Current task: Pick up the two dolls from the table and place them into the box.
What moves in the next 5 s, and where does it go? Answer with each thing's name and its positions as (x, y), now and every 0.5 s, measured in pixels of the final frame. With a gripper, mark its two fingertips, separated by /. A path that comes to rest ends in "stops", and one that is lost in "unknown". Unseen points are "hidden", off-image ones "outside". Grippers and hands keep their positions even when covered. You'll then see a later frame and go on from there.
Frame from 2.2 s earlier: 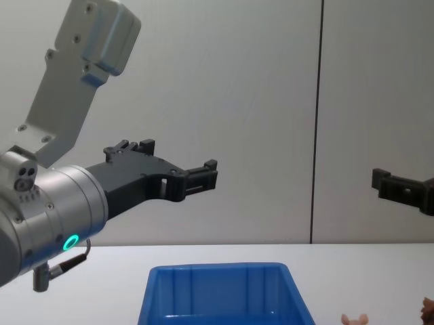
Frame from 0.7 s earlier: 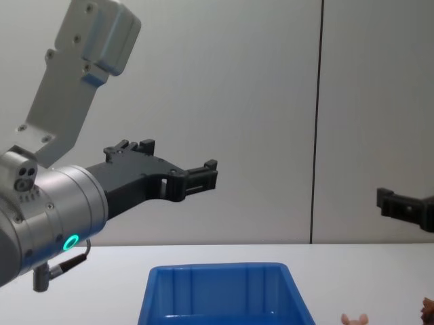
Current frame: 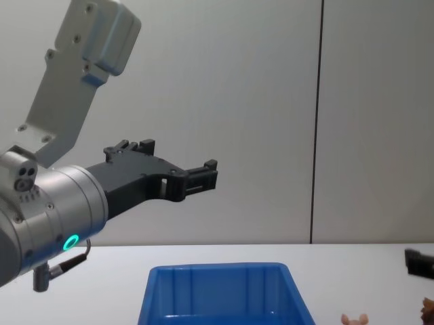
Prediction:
brown toy lion: (429, 313) (429, 313) (429, 313) (426, 309) (422, 303) (381, 286) (331, 266) (280, 246) hidden hidden hidden
robot's right gripper: (409, 256)/outside (413, 309)/outside outside outside outside (420, 296)/outside (367, 264)/(385, 257) (294, 267)/(311, 259) (208, 289)/(237, 272) (201, 299)/(252, 269) (257, 287)/(311, 261)

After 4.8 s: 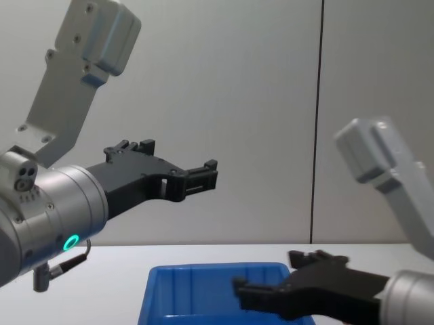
pink toy pig: (355, 321) (355, 321) hidden (355, 321) (355, 321) (348, 320) (355, 315) (348, 274) (302, 260) (248, 312) (252, 319)
robot's right gripper: (235, 290)/(287, 263) (301, 289)/(359, 265) (347, 314)/(408, 293) outside outside outside outside (337, 296)/(358, 288) (289, 267)/(310, 258) (225, 292)/(258, 277) (221, 294)/(274, 269)

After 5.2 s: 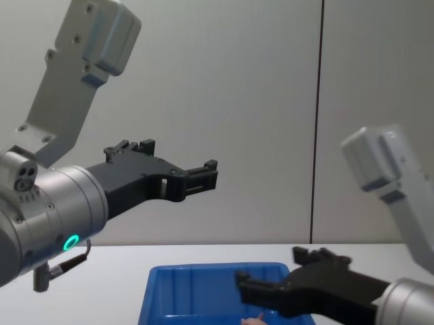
blue rounded toy: hidden hidden hidden hidden hidden hidden hidden hidden hidden (50, 323) (81, 288)
robot's left gripper: (152, 145)/(210, 165) (152, 145)/(210, 165) (143, 150)/(201, 169) (104, 175)/(164, 190) (69, 214)/(129, 227) (45, 260)/(106, 271) (31, 299)/(92, 310) outside outside outside (76, 279)/(87, 281)
robot's right gripper: (239, 283)/(293, 259) (298, 268)/(355, 248) (325, 266)/(385, 247) (333, 266)/(393, 247) stops

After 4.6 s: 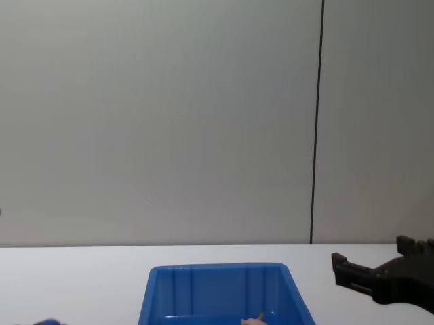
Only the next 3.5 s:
blue rounded toy: (50, 323) (89, 279) (141, 229) hidden hidden hidden hidden hidden
robot's left gripper: outside (86, 266)/(96, 268) (140, 214)/(146, 215) (194, 198)/(208, 202) (218, 197)/(254, 211) (222, 197)/(270, 215) (225, 197)/(273, 216) (226, 197)/(274, 216)

